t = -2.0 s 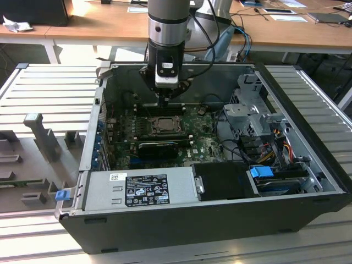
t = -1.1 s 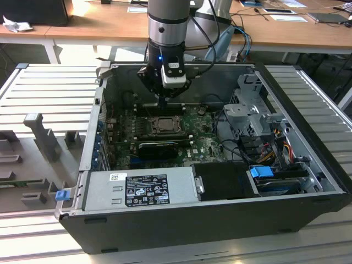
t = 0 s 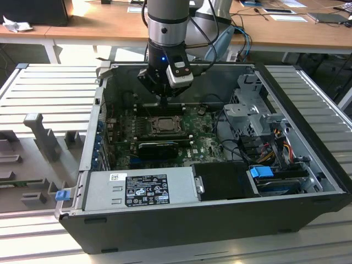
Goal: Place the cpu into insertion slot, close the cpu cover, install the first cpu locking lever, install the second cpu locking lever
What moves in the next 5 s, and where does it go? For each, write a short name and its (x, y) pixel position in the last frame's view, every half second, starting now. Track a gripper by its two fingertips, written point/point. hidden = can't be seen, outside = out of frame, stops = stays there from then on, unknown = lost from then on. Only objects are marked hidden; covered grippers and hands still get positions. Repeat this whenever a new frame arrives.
gripper: (164, 107)/(164, 107) (164, 107)/(164, 107) (162, 108)/(162, 108) (153, 108)/(153, 108) (147, 110)/(147, 110) (147, 110)/(146, 110) (143, 111)/(143, 111) (138, 110)/(138, 110) (137, 109)/(137, 109) (137, 108)/(137, 108) (137, 105)/(137, 105)

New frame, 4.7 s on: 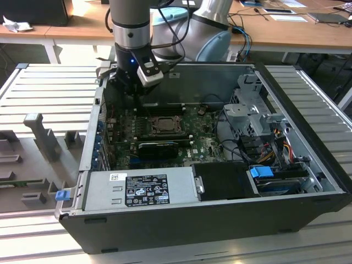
metal cpu locking lever: (146, 108) (146, 108) (149, 108) (151, 107) (160, 110) (163, 112) stops
gripper: (137, 107)/(137, 107) (138, 105)/(138, 105) (142, 105)/(142, 105) (147, 104)/(146, 104) (152, 103)/(152, 103) (156, 104)/(156, 104) (160, 104)/(160, 104) (160, 104)/(159, 104) (161, 104)/(161, 104) (161, 105)/(161, 105) (163, 107)/(163, 107)

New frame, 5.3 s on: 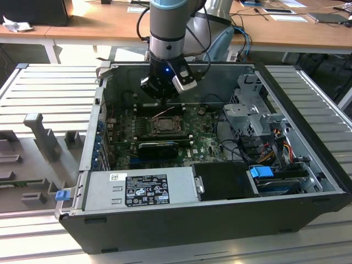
gripper: (163, 108)/(163, 108) (165, 109)/(165, 109) (167, 109)/(167, 109) (168, 110)/(168, 110) (170, 111)/(169, 111) (170, 113)/(170, 113) (170, 113)/(170, 113) (170, 114)/(170, 114) stops

